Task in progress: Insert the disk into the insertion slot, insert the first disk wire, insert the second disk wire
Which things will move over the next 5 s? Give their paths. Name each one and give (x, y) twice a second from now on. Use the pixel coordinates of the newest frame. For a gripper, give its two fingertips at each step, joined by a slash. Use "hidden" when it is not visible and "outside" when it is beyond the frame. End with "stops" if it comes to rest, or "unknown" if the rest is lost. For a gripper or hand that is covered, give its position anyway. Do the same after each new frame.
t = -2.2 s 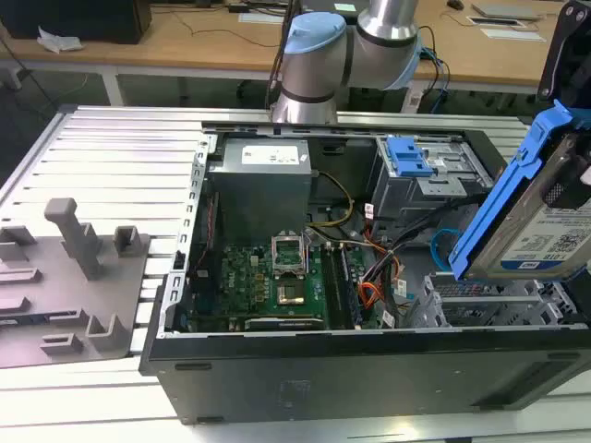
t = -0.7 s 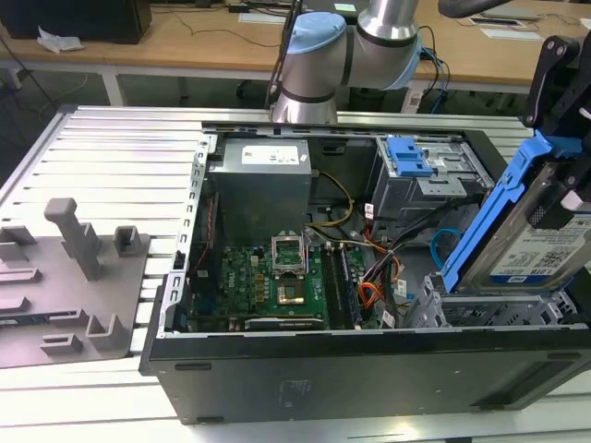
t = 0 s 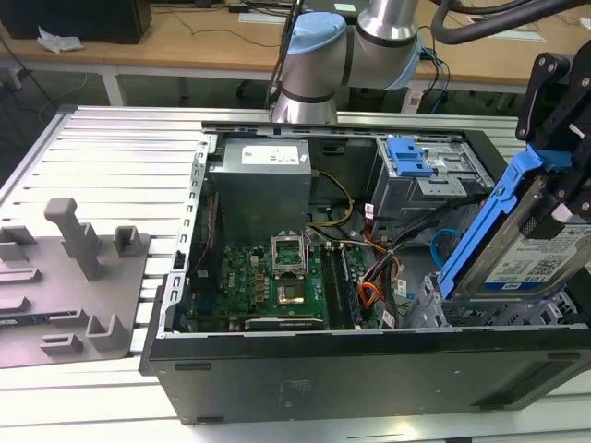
hard disk in blue caddy: (540, 230) (537, 233) (535, 234) (534, 234) (527, 224) (523, 213) (520, 209) (520, 207) (524, 207) (527, 208) (528, 213)
gripper: (522, 202)/(539, 226) (520, 205)/(536, 229) (517, 209)/(533, 233) (514, 208)/(530, 231) (508, 198)/(523, 220) (502, 189)/(516, 210) (499, 184)/(513, 205) (501, 184)/(515, 204) (505, 184)/(519, 204) stops

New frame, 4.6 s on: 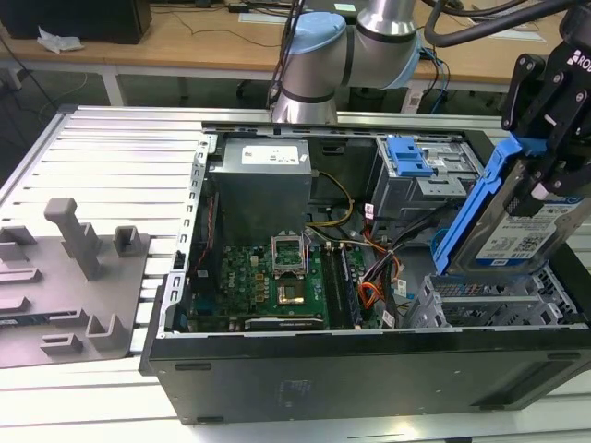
hard disk in blue caddy: (527, 209) (528, 214) (530, 219) (531, 224) (527, 229) (521, 233) (517, 238) (512, 243) (509, 248) (505, 251) (491, 276)
gripper: (508, 185)/(522, 205) (507, 187)/(522, 207) (507, 191)/(522, 211) (511, 200)/(526, 221) (509, 206)/(523, 227) (504, 210)/(518, 231) (502, 214)/(515, 235) (497, 220)/(511, 241) (493, 226)/(506, 247) (489, 231)/(502, 252) (489, 231)/(502, 253)

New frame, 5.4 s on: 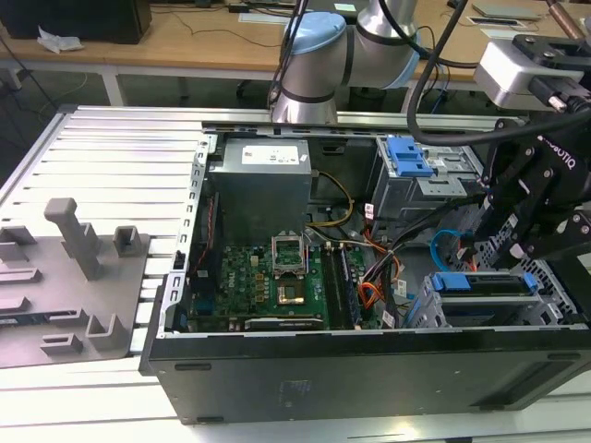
gripper: (488, 228)/(504, 255) (491, 235)/(500, 250) (495, 242)/(495, 242) (494, 246)/(494, 247) (494, 254)/(495, 254) (497, 261)/(497, 261) (497, 267)/(498, 267) (498, 267)/(498, 267) (498, 267)/(498, 267) (500, 266)/(500, 267) (506, 259)/(506, 260)

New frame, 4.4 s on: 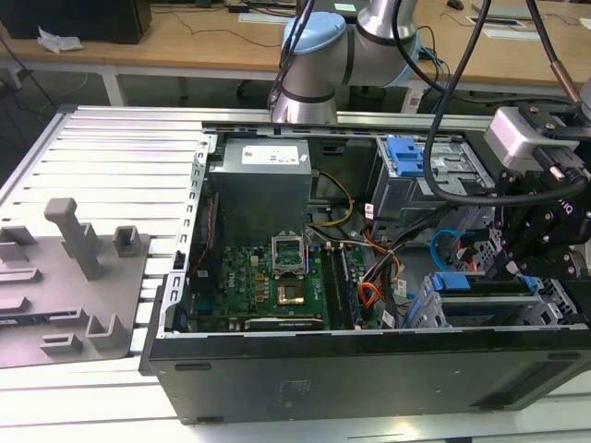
gripper: (499, 267)/(500, 267) (504, 261)/(505, 261) (512, 252)/(512, 252) (513, 251)/(513, 251) (508, 243)/(518, 259) (503, 236)/(513, 252) (489, 214)/(498, 228) (485, 213)/(494, 226) (479, 216)/(486, 228) (475, 220)/(482, 233) (475, 221)/(483, 233)

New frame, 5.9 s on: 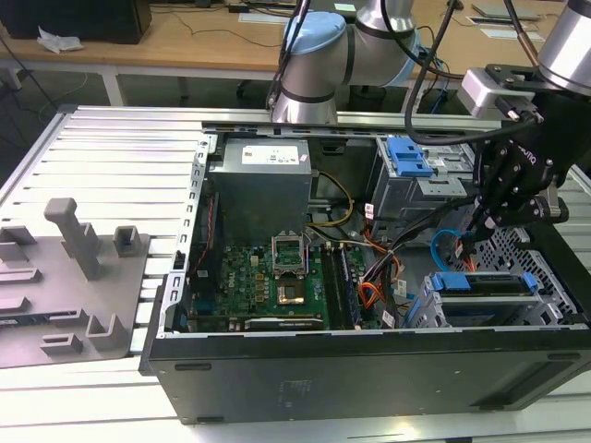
red and orange disk power wire: (466, 255) (470, 255) (473, 256) (477, 258) (484, 262) stops
gripper: (479, 225)/(482, 229) (485, 226)/(488, 230) (491, 236)/(494, 240) (497, 246)/(499, 250) (505, 257)/(508, 261) (507, 258)/(510, 262) (505, 259)/(508, 264) (501, 265)/(504, 269) (499, 263)/(505, 273) (511, 242)/(517, 251) (518, 233)/(518, 234)

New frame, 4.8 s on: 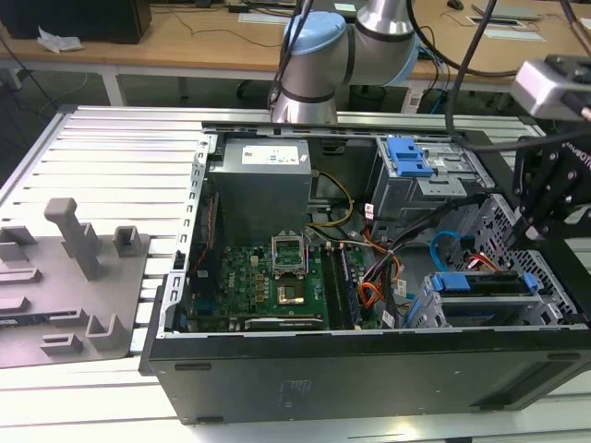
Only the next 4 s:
gripper: (517, 237)/(517, 237) (518, 233)/(518, 233) (504, 234)/(505, 234) (500, 234)/(500, 234) (500, 234)/(500, 234) (500, 234)/(500, 234) (495, 227)/(504, 242) (490, 220)/(499, 234) (466, 228)/(474, 242)

